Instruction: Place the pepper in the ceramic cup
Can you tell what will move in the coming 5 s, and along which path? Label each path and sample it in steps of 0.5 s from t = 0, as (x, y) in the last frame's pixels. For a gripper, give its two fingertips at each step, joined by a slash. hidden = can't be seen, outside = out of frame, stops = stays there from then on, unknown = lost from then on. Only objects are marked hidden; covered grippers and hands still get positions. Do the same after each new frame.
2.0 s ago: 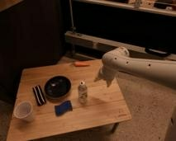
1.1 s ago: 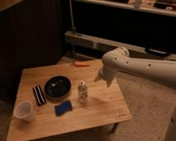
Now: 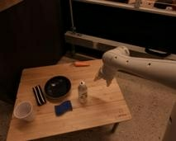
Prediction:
robot's right gripper: (106, 84)/(93, 79) (99, 66)/(88, 59) (93, 61)/(83, 53) (92, 59)/(83, 51) (90, 64)/(81, 56) (89, 66)/(81, 58) (88, 68)/(81, 59) (87, 68)/(81, 58) (86, 67)/(80, 57) (85, 67)/(79, 58) (85, 67)/(79, 58)

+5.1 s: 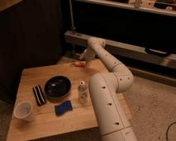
robot's right gripper: (85, 67)/(79, 58) (85, 67)/(79, 58) (87, 68)/(82, 59) (89, 68)/(85, 58) (84, 64)/(81, 54) (86, 68)/(83, 58) (86, 69)/(83, 59) (86, 69)/(83, 59) (86, 69)/(83, 58) stops

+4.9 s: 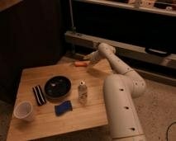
robot's right gripper: (86, 68)/(83, 57) (86, 68)/(83, 58) (86, 68)/(83, 58) (86, 68)/(82, 59) (87, 69)/(81, 60) (87, 69)/(81, 60) (87, 69)/(82, 60) (87, 68)/(81, 59) (85, 67)/(80, 59) (85, 67)/(80, 59) (86, 70)/(80, 61)

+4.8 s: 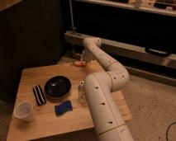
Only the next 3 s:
robot's right gripper: (86, 69)/(80, 61) (86, 70)/(80, 61) (86, 69)/(80, 61) (86, 69)/(80, 61) (86, 69)/(80, 60) (87, 68)/(81, 59) (83, 59)/(82, 57)

